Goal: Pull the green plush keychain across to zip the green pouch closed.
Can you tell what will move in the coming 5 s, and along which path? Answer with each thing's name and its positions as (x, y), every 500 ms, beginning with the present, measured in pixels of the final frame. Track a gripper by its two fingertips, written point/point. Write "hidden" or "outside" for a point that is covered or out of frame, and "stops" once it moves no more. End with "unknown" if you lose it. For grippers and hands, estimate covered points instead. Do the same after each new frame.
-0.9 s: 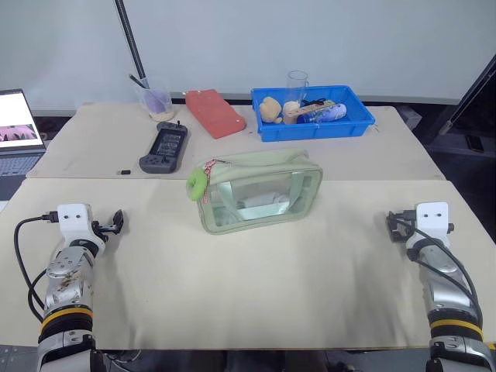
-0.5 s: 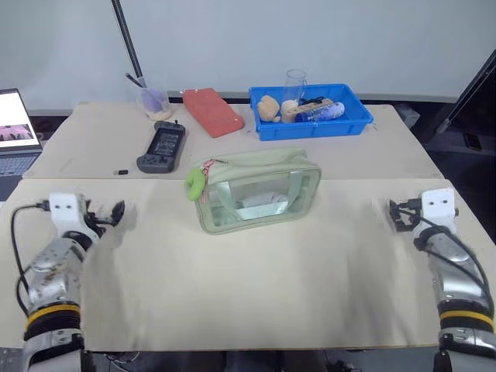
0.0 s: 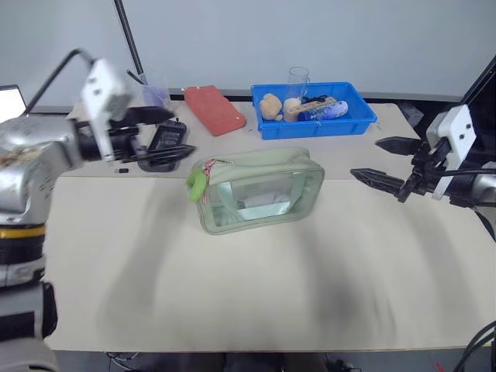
green pouch with clear window: (258, 191) (257, 191) (257, 191) (240, 195) (236, 192) (236, 191) (236, 192) (236, 193) (235, 193) (235, 192) (231, 192)
green plush keychain: (197, 184) (194, 184) (191, 183) (169, 180) (166, 174) (167, 173) (167, 176) (167, 179) (166, 180) (164, 178) (192, 165)
left gripper: (175, 114)/(197, 148) (210, 142)/(222, 164) (246, 170)/(248, 179) (227, 181)/(228, 188) (236, 159)/(228, 203) (143, 136)/(153, 175) (132, 150)/(147, 182) (135, 161)/(152, 184) (158, 167)/(169, 181) (164, 170)/(166, 175) (192, 155)/(194, 160)
right gripper: (374, 143)/(350, 171) (347, 141)/(325, 176) (319, 140)/(300, 181) (315, 138)/(298, 179) (314, 146)/(300, 188) (295, 167)/(285, 205) (290, 180)/(284, 200) (287, 189)/(283, 197) (286, 188)/(281, 196) (284, 186)/(279, 194) (282, 184)/(277, 192)

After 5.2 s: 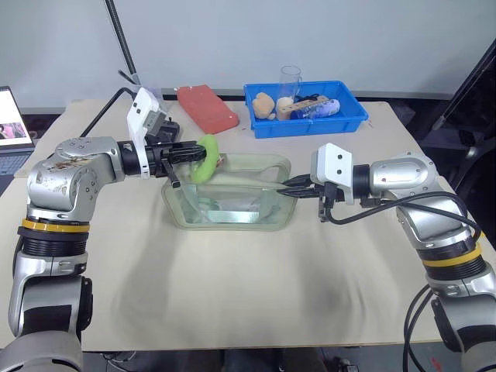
green plush keychain: (205, 159) (209, 163) (203, 164) (203, 165) (204, 166) (206, 166) (204, 166) (249, 142) (294, 152) (312, 188) (307, 199)
left gripper: (205, 148)/(207, 153) (192, 131)/(209, 158) (161, 136)/(178, 166) (171, 177)/(184, 200) (174, 184)/(181, 191) (177, 184)/(184, 190) (176, 184)/(184, 190) (176, 184)/(184, 189) (179, 183)/(187, 188) (182, 181)/(190, 189) (171, 174)/(185, 193)
right gripper: (281, 183)/(277, 191) (281, 182)/(276, 190) (280, 181)/(275, 189) (279, 179)/(275, 190) (279, 174)/(276, 198) (212, 149)/(208, 195) (206, 158)/(202, 183) (251, 137)/(246, 146) (294, 148)/(290, 155) (309, 188)/(305, 194) (315, 188)/(308, 199)

